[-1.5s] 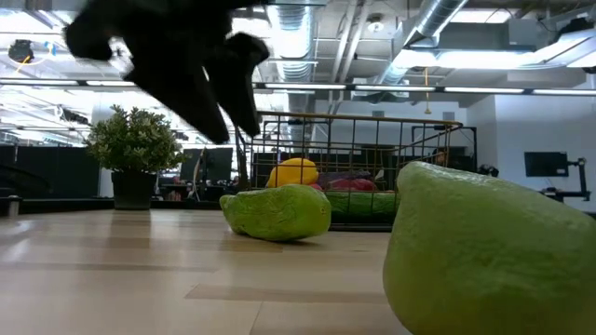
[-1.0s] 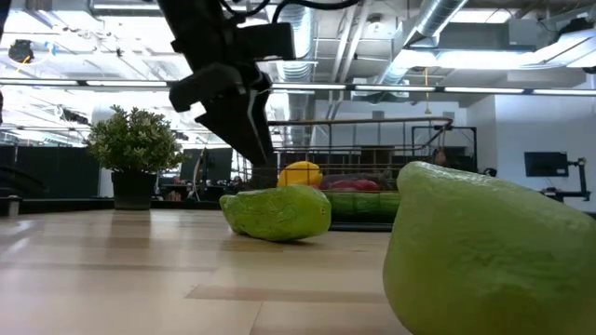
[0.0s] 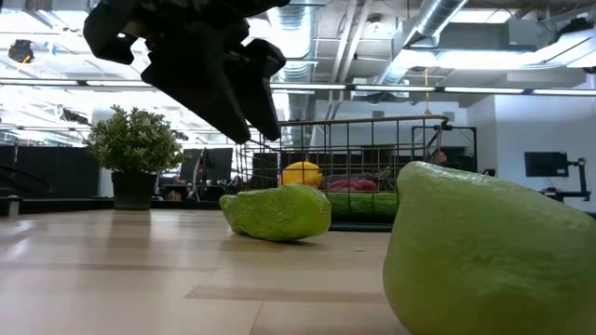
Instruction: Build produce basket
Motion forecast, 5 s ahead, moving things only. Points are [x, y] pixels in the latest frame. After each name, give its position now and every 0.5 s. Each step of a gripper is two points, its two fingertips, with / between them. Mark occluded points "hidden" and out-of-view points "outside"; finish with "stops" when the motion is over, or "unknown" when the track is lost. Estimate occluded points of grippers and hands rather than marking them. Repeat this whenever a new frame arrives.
light green bitter gourd: [277, 212] [276, 212] [275, 212] [272, 212] [264, 212] [269, 180] hidden hidden hidden hidden hidden
robot's left gripper: [275, 139]/[245, 142] [277, 156]/[247, 162] [286, 187]/[259, 203] [287, 198]/[260, 209] [271, 234]/[242, 246] [276, 193]/[269, 194] [287, 14]/[287, 3] outside outside outside outside

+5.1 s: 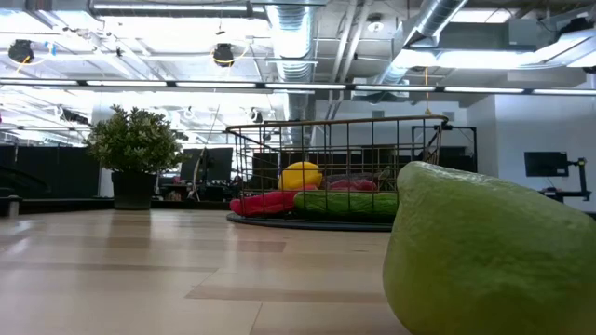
light green bitter gourd: hidden hidden hidden hidden hidden hidden hidden hidden hidden [397, 3] [426, 10]

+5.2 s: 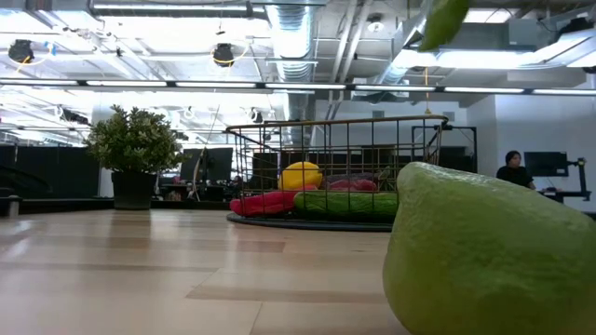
light green bitter gourd: [446, 15] [414, 65] [379, 87] [347, 96] [315, 104] [337, 136] [353, 139] [358, 146] [362, 154] [367, 163] [371, 177]
wire basket: [337, 169] [337, 169] [337, 169] [337, 169] [337, 169] [336, 169] [337, 169] [343, 169] [349, 169] [354, 169] [354, 169]
yellow fruit: [300, 180] [300, 180] [300, 180] [300, 180] [300, 180] [300, 180] [300, 180] [306, 180] [311, 180] stops
dark green cucumber: [352, 205] [352, 205] [352, 205] [352, 205] [352, 205] [352, 205] [353, 205] [358, 205] [363, 205] stops
robot's right gripper: outside [411, 48]/[417, 61] [376, 71]/[381, 83] [320, 80]/[324, 94] [318, 89]/[322, 103] [336, 122]/[343, 133] [349, 123]/[356, 132] [354, 132]/[361, 140] [353, 131]/[361, 139] [353, 121]/[368, 135] [353, 3]/[358, 21]

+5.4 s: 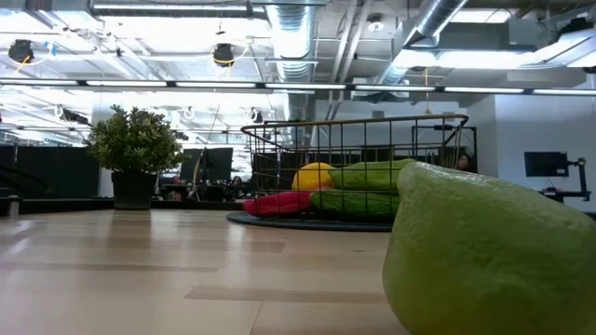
robot's left gripper: outside outside outside outside outside [207, 15]/outside outside outside outside outside [214, 9]/outside
robot's right gripper: outside outside outside outside outside outside outside outside outside [424, 9]/[424, 9] [430, 12]/[430, 12]

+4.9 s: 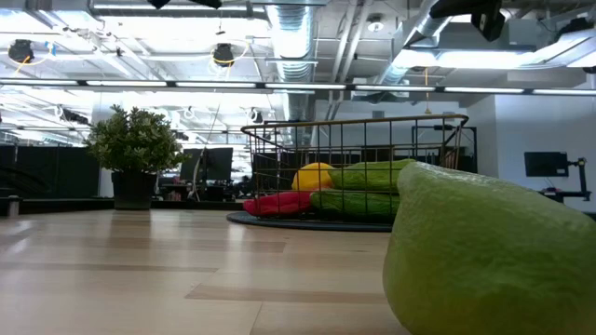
robot's left gripper: [220, 4]/outside [176, 24]/outside [66, 50]/[77, 24] outside outside outside outside outside outside outside outside

